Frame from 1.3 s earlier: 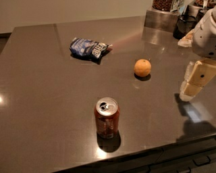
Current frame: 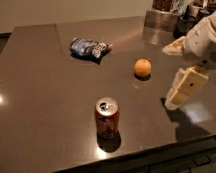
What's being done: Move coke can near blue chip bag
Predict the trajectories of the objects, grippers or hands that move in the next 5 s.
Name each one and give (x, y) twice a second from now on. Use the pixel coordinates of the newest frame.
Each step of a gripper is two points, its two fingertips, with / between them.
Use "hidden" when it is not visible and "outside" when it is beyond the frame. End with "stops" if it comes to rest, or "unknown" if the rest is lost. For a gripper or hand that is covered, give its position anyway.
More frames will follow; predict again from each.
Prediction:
red coke can: (107, 118) (107, 118) (107, 118) (107, 118) (107, 118) (107, 106) (108, 95) (105, 82) (95, 68) (89, 60) (87, 58)
robot gripper: (169, 107)/(163, 50) (142, 125)/(135, 63) (118, 141)/(109, 76) (110, 144)/(101, 85) (106, 139)/(99, 95) (105, 123)/(100, 87) (104, 107)/(102, 79) (100, 90)/(100, 69) (89, 75)/(90, 56) (83, 66)/(85, 49) (80, 63)/(83, 47)

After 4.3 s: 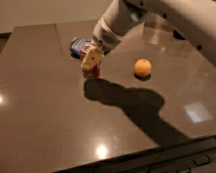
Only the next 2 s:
red coke can: (90, 61) (88, 59) stops
robot gripper: (84, 68)/(86, 50) (81, 64)/(84, 48) (81, 62)/(84, 46) (81, 62)/(84, 45) (79, 65)/(84, 43)

